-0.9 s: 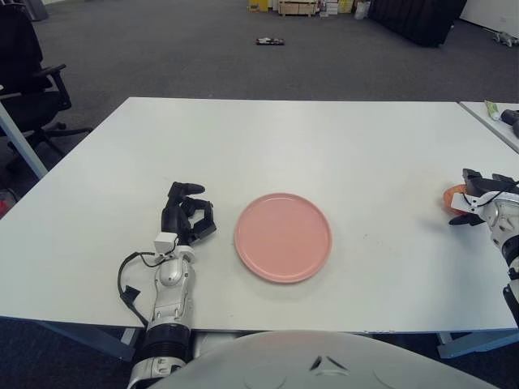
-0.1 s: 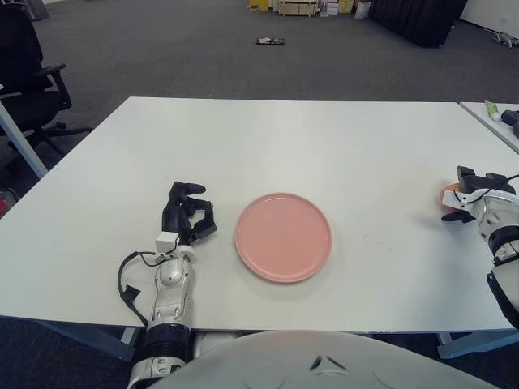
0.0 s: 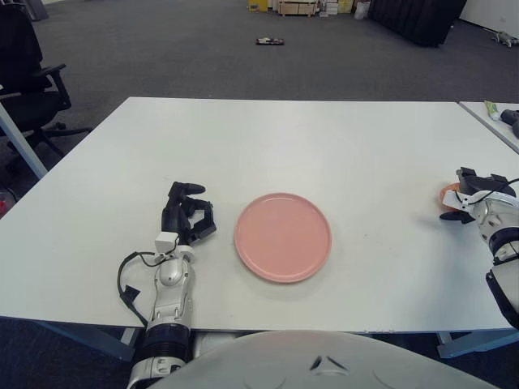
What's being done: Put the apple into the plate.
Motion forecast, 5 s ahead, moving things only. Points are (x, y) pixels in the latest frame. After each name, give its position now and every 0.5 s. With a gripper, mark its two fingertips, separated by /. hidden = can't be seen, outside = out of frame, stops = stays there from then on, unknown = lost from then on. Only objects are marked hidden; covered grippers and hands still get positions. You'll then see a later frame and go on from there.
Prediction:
red-yellow apple: (456, 199) (453, 199) (451, 197) (450, 193) (437, 164) (420, 145) (381, 132) (335, 147) (309, 178) (289, 211) (281, 228)
right black gripper: (440, 217)/(458, 175) (438, 214)/(450, 182) (436, 211)/(445, 181) (435, 206)/(445, 176) (421, 180)/(430, 146) (404, 164)/(410, 124) (367, 155)/(367, 109) (327, 173)/(316, 127) (309, 204)/(287, 165) (296, 237)/(265, 205) (292, 254)/(256, 225)

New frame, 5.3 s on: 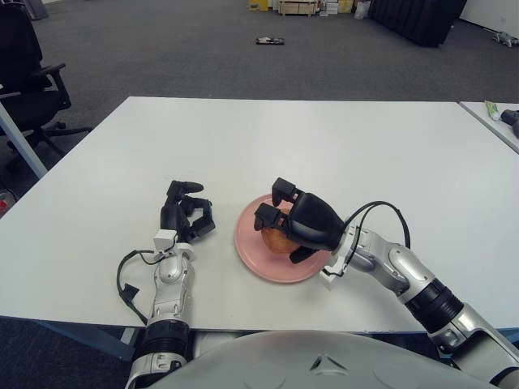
red-yellow apple: (281, 232) (281, 242) (283, 256) (282, 254) (280, 252) (282, 253) (283, 256) stops
right black gripper: (292, 259)/(257, 229) (293, 265)/(248, 217) (294, 266)/(242, 203) (316, 229)/(286, 159) (338, 192)/(329, 115) (375, 168)/(379, 112) (379, 169)/(386, 142) (363, 182)/(369, 171) (362, 194)/(365, 191) (361, 196)/(363, 193) (360, 198)/(361, 195)

